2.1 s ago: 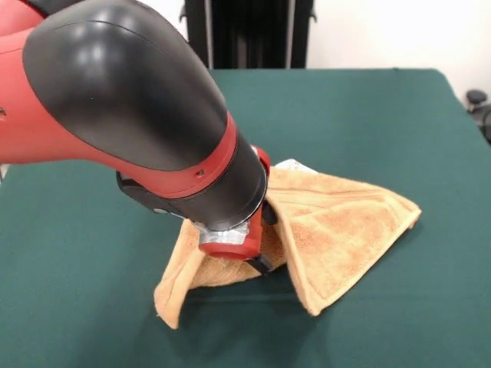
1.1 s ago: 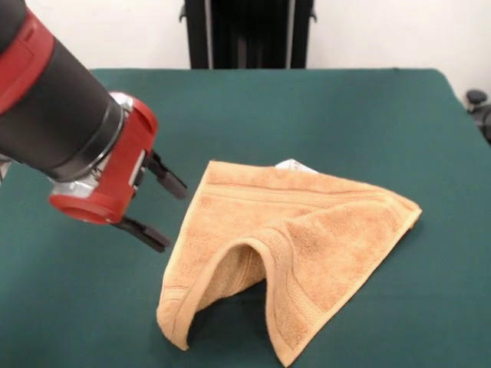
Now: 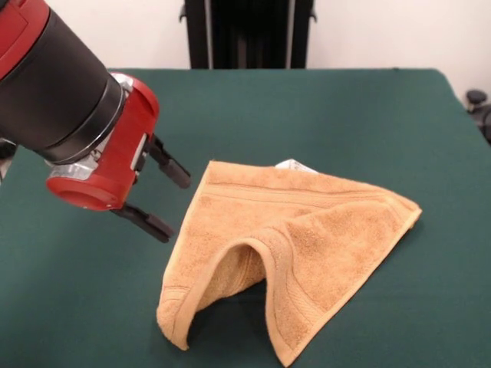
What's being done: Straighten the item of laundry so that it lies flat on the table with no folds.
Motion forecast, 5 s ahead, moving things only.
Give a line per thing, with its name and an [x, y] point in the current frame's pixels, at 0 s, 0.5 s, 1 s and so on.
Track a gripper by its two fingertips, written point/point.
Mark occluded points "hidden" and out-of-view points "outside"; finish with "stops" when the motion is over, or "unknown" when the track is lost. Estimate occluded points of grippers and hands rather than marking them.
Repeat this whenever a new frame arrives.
gripper: [188, 180]/[174, 218] [211, 184]/[200, 221] [226, 200]/[217, 235] [236, 213]/[226, 248] [236, 209]/[227, 244] [227, 215]/[216, 249] [227, 234]/[215, 267] [233, 240]/[221, 273] [236, 240]/[225, 272] [235, 243]/[226, 269] [230, 256]/[230, 256]

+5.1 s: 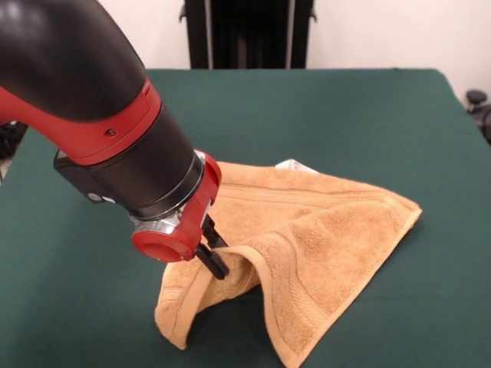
orange towel: [278, 244] [277, 245] [272, 250] [268, 252] [266, 253] [263, 256] [258, 262] [257, 262] [256, 259] [252, 257] [247, 259]
gripper: [230, 256]/[230, 256] [221, 258]/[221, 258] [185, 268]/[185, 268] [176, 268]/[176, 268] [171, 261]/[171, 261] [169, 269]/[169, 269] [165, 283]/[165, 283] [164, 286]/[164, 286] [167, 270]/[167, 270] [161, 246]/[161, 246] [154, 249]/[154, 249]

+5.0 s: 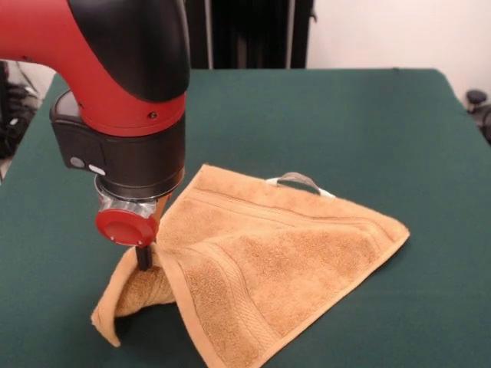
orange towel: [247, 259] [233, 266] [224, 271] [223, 271] [224, 271] [225, 271] [226, 271] [226, 271] [226, 271] [231, 270] [235, 279]
gripper: [154, 249]/[154, 249] [137, 274]/[137, 274] [120, 288]/[120, 288] [122, 290]/[122, 290] [128, 284]/[128, 284] [151, 268]/[133, 291] [159, 267]/[141, 289] [159, 267]/[141, 290] [160, 267]/[141, 291] [172, 261]/[152, 286] [196, 252]/[176, 279]

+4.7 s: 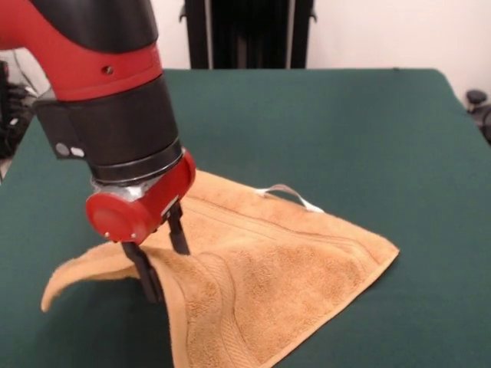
orange towel: [234, 270] [235, 286] [234, 303] [234, 311] stops
gripper: [185, 255]/[165, 281] [192, 260]/[170, 288] [159, 261]/[129, 289] [143, 259]/[110, 286] [139, 258]/[107, 285] [151, 255]/[122, 282] [166, 247]/[140, 273] [174, 235]/[151, 261] [183, 193]/[167, 220] [177, 176]/[163, 202] [174, 174]/[160, 201]

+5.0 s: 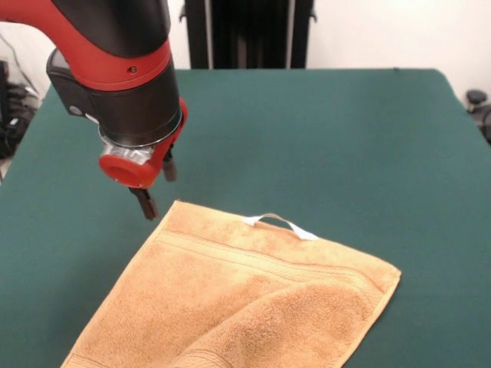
gripper: [174, 175]/[160, 201] [166, 177]/[151, 202] [158, 182]/[141, 207] [179, 186]/[166, 212] [188, 189]/[177, 215] [182, 182]/[170, 208] [184, 168]/[174, 193] [185, 183]/[175, 208] [183, 199]/[173, 224] stops

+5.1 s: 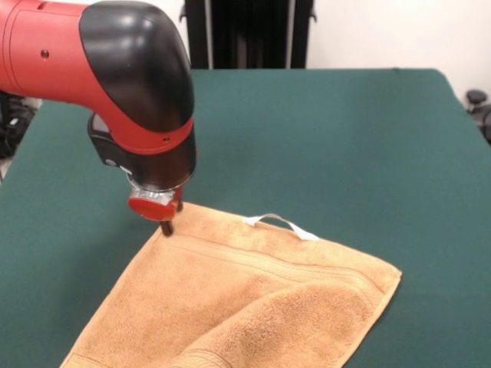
gripper: [183, 199]/[173, 224] [179, 212]/[179, 212] [179, 212]/[179, 212] [183, 196]/[183, 196] [184, 188]/[184, 188] [183, 198]/[183, 198] [186, 192]/[183, 199] [186, 192]/[183, 199] [186, 192]/[183, 199] [185, 199]/[185, 199] [186, 200]/[186, 200]

